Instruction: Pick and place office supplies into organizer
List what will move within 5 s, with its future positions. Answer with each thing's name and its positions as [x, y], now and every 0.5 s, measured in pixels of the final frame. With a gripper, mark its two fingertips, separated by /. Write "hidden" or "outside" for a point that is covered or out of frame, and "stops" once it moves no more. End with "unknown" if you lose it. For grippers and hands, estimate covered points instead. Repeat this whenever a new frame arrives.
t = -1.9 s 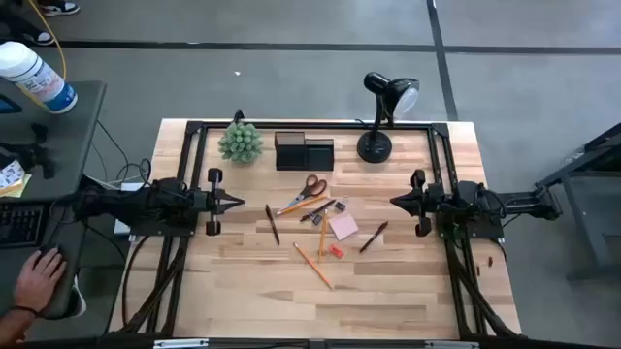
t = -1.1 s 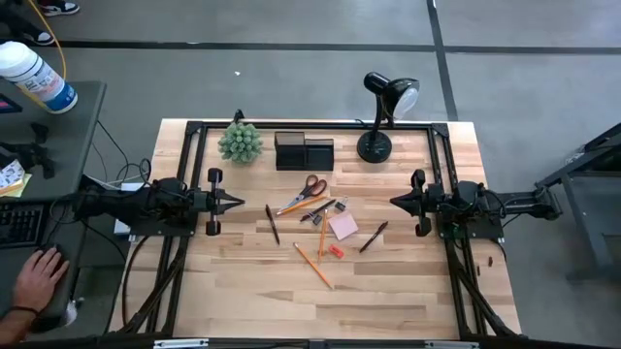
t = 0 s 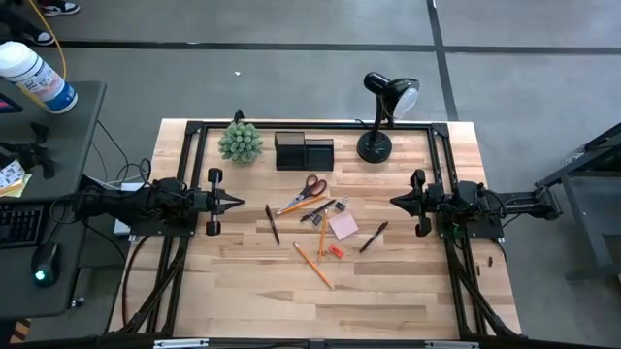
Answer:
robot's left gripper: [244, 203]/[244, 203] [244, 203]/[244, 203] [244, 203]/[244, 203] [244, 203]/[244, 203] [244, 203]/[244, 203] [244, 203]/[244, 203] [245, 200]/[245, 200] [228, 174]/[228, 174] [214, 155]/[214, 155] [241, 166]/[241, 166] [257, 182]/[257, 183]
robot's right gripper: [390, 201]/[390, 201] [390, 201]/[390, 201] [390, 201]/[390, 201] [390, 201]/[390, 201] [390, 201]/[390, 201] [390, 201]/[390, 201] [392, 207]/[392, 207] [398, 185]/[398, 185] [383, 198]/[383, 197] [371, 210]/[374, 204] [363, 214]/[368, 206]

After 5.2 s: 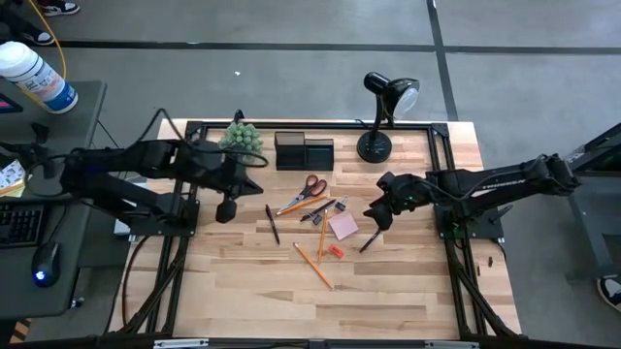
robot's left gripper: [264, 191]/[264, 191] [275, 197]/[276, 204] [280, 208]/[280, 218] [283, 212]/[282, 222] [277, 224]/[275, 233] [265, 230]/[262, 240] [261, 222]/[259, 231] [265, 219]/[263, 227] [264, 218]/[262, 226] [260, 217]/[258, 225] [260, 213]/[259, 221]
robot's right gripper: [362, 214]/[368, 207] [359, 220]/[366, 208] [349, 218]/[357, 208] [344, 219]/[350, 208] [343, 218]/[341, 201] [345, 222]/[341, 206] [342, 223]/[336, 208] [343, 227]/[337, 212] [343, 226]/[338, 216] [341, 222]/[341, 221] [340, 218]/[340, 218]

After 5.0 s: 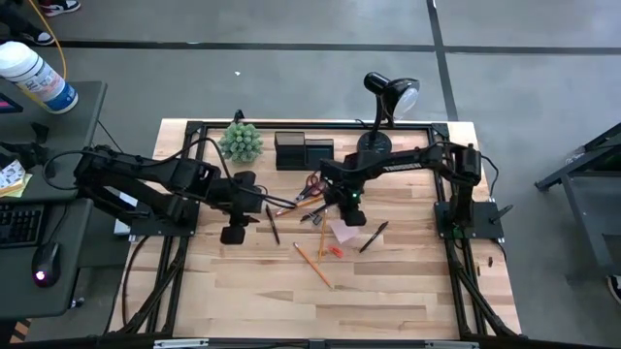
pink sticky note pad: [343, 228] [326, 191] [323, 177] [321, 163] [319, 154] stops
robot's right gripper: [340, 218]/[340, 218] [325, 178]/[325, 178] [323, 147]/[323, 147] [322, 144]/[322, 144] [320, 143]/[320, 143] [319, 145]/[319, 145] [319, 146]/[319, 146] [319, 147]/[319, 147] [320, 151]/[320, 149] [318, 152]/[320, 139] [310, 150]/[315, 135]

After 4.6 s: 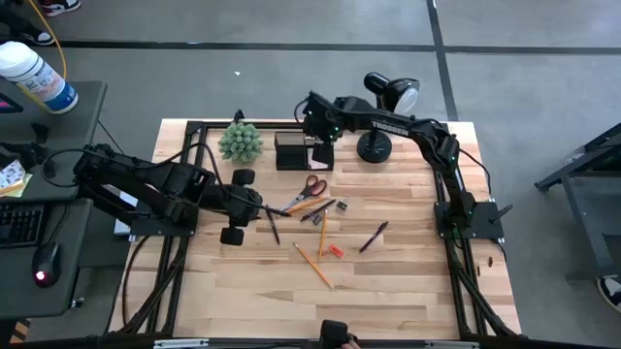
robot's left gripper: [262, 209]/[261, 217] [257, 209]/[255, 217] [244, 223]/[241, 231] [245, 234]/[241, 242] [237, 252]/[231, 259] [237, 231]/[232, 239] [244, 224]/[241, 233] [243, 216]/[241, 225] [231, 209]/[230, 216] [234, 200]/[233, 208] [235, 196]/[235, 204]
robot's right gripper: [316, 148]/[319, 134] [306, 159]/[312, 143] [298, 196]/[305, 180] [295, 219]/[306, 204] [295, 222]/[309, 211] [312, 222]/[327, 211] [323, 214]/[331, 197] [329, 223]/[333, 207] [352, 235]/[355, 223] [376, 229]/[385, 226] [370, 243]/[379, 243]

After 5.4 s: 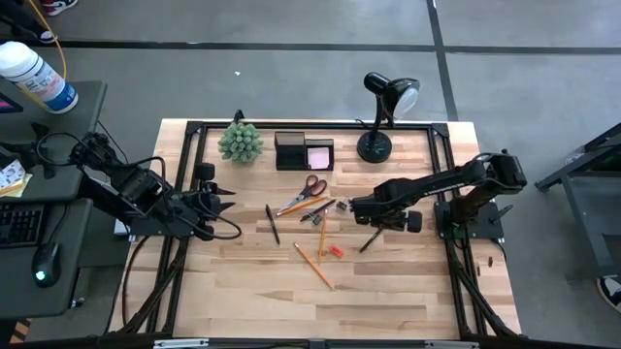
robot's right gripper: [382, 226]/[391, 228] [385, 226]/[393, 227] [378, 221]/[387, 223] [372, 218]/[380, 220] [368, 213]/[376, 215] [368, 214]/[376, 216] [367, 215]/[373, 216] [366, 213]/[366, 213] [363, 213]/[363, 213] [359, 214]/[359, 214] [359, 218]/[366, 219]

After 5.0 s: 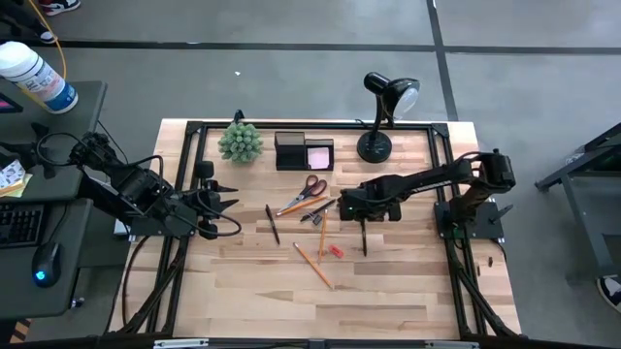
black pen: [364, 236] [364, 236] [363, 236] [358, 236] [342, 218] [321, 185] [306, 148] [304, 142] [300, 142] [295, 142] [292, 142]
robot's right gripper: [359, 218]/[366, 219] [358, 224]/[365, 224] [359, 225]/[361, 225] [355, 224]/[357, 224] [341, 215]/[343, 215] [315, 162]/[316, 161] [298, 113]/[299, 112] [291, 107]/[292, 106] [285, 119]/[287, 118] [285, 127]/[287, 125] [280, 130]/[284, 124]

